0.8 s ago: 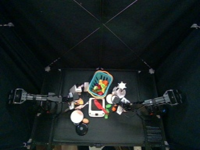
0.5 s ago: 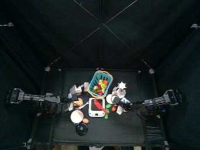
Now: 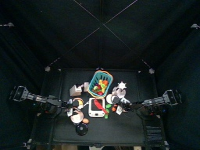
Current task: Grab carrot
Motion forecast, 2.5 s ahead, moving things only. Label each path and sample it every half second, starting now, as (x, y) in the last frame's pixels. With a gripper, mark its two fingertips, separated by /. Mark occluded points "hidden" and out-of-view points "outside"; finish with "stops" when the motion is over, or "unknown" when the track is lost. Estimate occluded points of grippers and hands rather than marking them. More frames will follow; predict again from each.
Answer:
robot's left gripper: (78, 107)/(78, 114) (79, 108)/(78, 114) (79, 108)/(79, 114) (81, 107)/(81, 114) (82, 107)/(81, 114) (84, 107)/(83, 114)
robot's right gripper: (113, 107)/(115, 103) (112, 108)/(114, 104) (111, 111)/(112, 106) (112, 110)/(113, 106) (112, 112)/(114, 105) (112, 112)/(114, 106)

